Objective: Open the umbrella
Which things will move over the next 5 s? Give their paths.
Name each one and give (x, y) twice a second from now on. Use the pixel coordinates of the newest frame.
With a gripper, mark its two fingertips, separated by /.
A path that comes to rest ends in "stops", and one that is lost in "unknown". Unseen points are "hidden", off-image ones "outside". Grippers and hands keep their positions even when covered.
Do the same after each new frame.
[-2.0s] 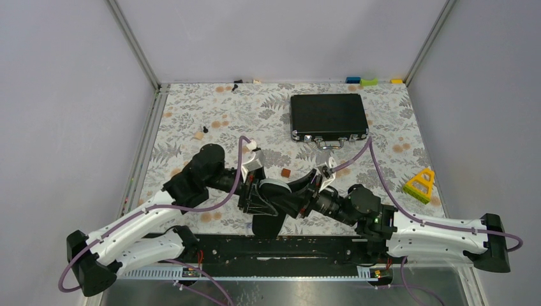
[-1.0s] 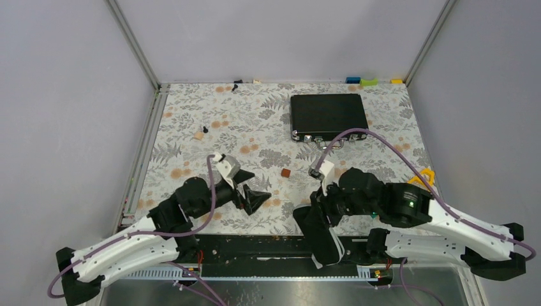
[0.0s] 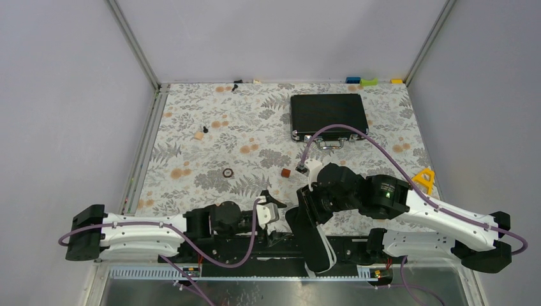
black zippered umbrella case: (311, 240) (309, 240) (309, 241) (309, 240) (309, 239) (310, 238) (308, 234) (306, 227) (306, 221) (307, 216) (306, 212)
robot's left gripper: (287, 207)/(293, 232) (291, 210)/(295, 224) (292, 213)/(294, 219) (291, 217)/(291, 217) (293, 217)/(293, 218) (295, 220)/(295, 221) (296, 220)/(296, 221) (297, 218)/(297, 219) (298, 219)/(298, 219) stops
robot's right gripper: (295, 223)/(302, 217) (294, 223)/(300, 218) (292, 224)/(299, 219) (291, 225)/(298, 220) (295, 220)/(301, 214) (296, 220)/(303, 215) (295, 216)/(302, 211) (294, 206)/(301, 201) (294, 200)/(301, 196) (294, 195)/(302, 190) (294, 191)/(301, 187)

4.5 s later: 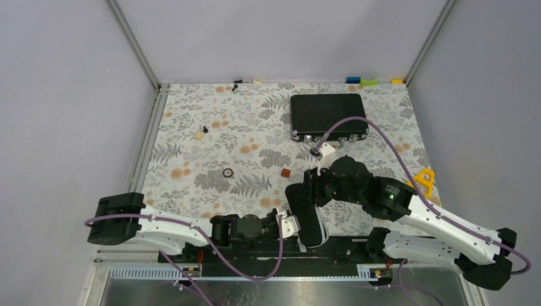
black zippered umbrella case: (307, 216) (306, 211) (328, 171) (345, 168) (349, 171) (354, 173) stops
robot's left gripper: (301, 218)/(301, 219) (301, 218)/(302, 220) (284, 191)/(296, 217) (271, 182)/(286, 202) (263, 177)/(281, 192) (258, 174)/(277, 188) stops
robot's right gripper: (294, 194)/(301, 190) (293, 190)/(301, 186) (323, 153)/(333, 152) (346, 163)/(355, 164) (354, 160)/(363, 160) (348, 153)/(373, 155) (345, 161)/(358, 163) (348, 166)/(358, 167) (350, 169)/(363, 170) (346, 173)/(362, 176) (349, 172)/(356, 173)

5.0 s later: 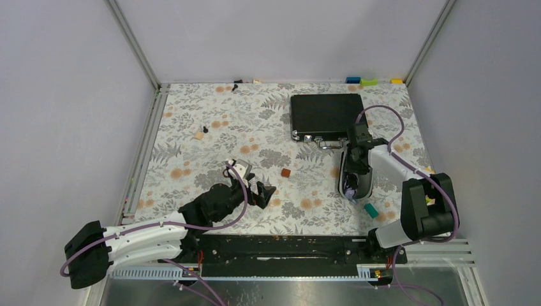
lavender folding umbrella: (353, 177) (360, 177) (346, 172) (313, 168) (283, 174) (268, 180) (261, 181) (248, 176) (242, 172) stops
robot's left gripper: (254, 174)/(275, 186) (254, 174)/(275, 186) (255, 175)/(275, 185) (264, 159)/(280, 168) (258, 159)/(268, 176) (261, 156)/(270, 172) (266, 164)/(267, 169) (250, 158)/(253, 162) (239, 155)/(244, 157) stops
robot's right gripper: (350, 172)/(356, 173) (360, 169)/(367, 170) (352, 165)/(359, 166) (302, 175)/(306, 173) (279, 172)/(280, 167) (263, 185)/(263, 180) (258, 184)/(259, 178) (268, 185)/(275, 168) (268, 206)/(278, 189) (250, 209)/(262, 195) (255, 195)/(255, 195)

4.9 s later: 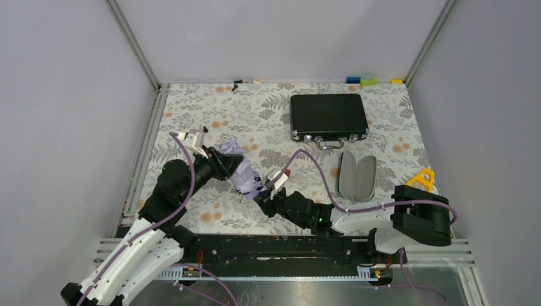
lavender folding umbrella: (241, 171) (237, 169) (234, 169) (232, 168) (230, 167) (230, 167) (231, 156) (229, 142) (229, 137) (236, 139) (244, 143)
robot's left gripper: (237, 154)/(242, 155) (233, 152)/(238, 154) (228, 150)/(234, 152) (228, 149)/(233, 151) (228, 149)/(233, 151) (227, 150)/(233, 151) (223, 134)/(229, 135) (218, 113)/(225, 114) (215, 108)/(222, 109) (221, 111)/(227, 112) (230, 115)/(236, 117)
robot's right gripper: (253, 197)/(256, 194) (259, 196)/(259, 196) (268, 207)/(272, 204) (261, 201)/(273, 187) (247, 201)/(257, 190) (253, 200)/(258, 194) (261, 203)/(266, 198) (269, 206)/(274, 201) (277, 209)/(282, 205) (277, 216)/(295, 202) (278, 198)/(297, 181)

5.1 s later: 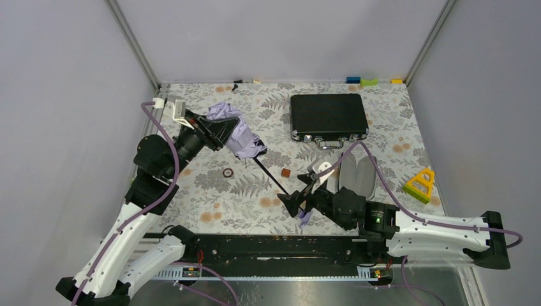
lavender folding umbrella: (245, 144) (254, 150) (254, 151) (265, 126) (280, 95) (280, 92) (275, 90) (274, 95) (271, 107) stops
robot's left gripper: (233, 115)/(238, 118) (245, 120)/(249, 124) (247, 122)/(251, 126) (244, 120)/(258, 137) (270, 141)/(279, 161) (278, 155)/(280, 158) (281, 162)/(282, 163) (283, 163)/(284, 164) (278, 171)/(278, 171) stops
robot's right gripper: (278, 193)/(297, 176) (257, 181)/(269, 166) (258, 176)/(259, 175) (261, 152)/(262, 151) (267, 124)/(267, 124) (263, 124)/(263, 124) (253, 130)/(269, 120) (272, 147)/(294, 134) (287, 156)/(308, 142) (271, 113)/(294, 103) (262, 100)/(280, 92)

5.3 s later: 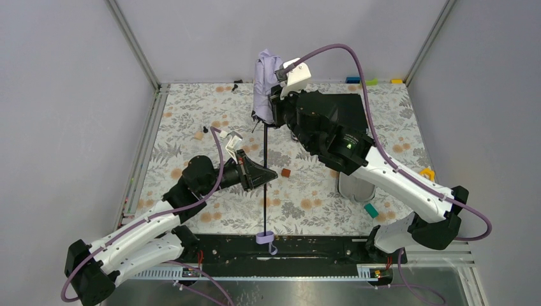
lavender folding umbrella: (268, 109) (270, 112) (274, 111) (276, 110) (277, 112) (280, 116) (284, 119) (299, 121) (306, 124) (295, 124) (272, 114)
robot's left gripper: (277, 173)/(278, 174) (277, 175)/(278, 176) (278, 176)/(278, 177) (280, 179)/(280, 180) (280, 181)/(280, 183) (281, 184)/(280, 186) (281, 183)/(281, 185) (283, 177)/(282, 179) (281, 174)/(281, 176) (267, 165)/(268, 166) (253, 159)/(254, 160)
robot's right gripper: (270, 95)/(274, 93) (276, 98)/(276, 98) (280, 96)/(280, 96) (282, 99)/(282, 99) (283, 104)/(283, 104) (285, 111)/(285, 111) (288, 117)/(288, 117) (296, 123)/(296, 123) (305, 129)/(305, 129) (312, 130)/(321, 122) (311, 143)/(333, 137)

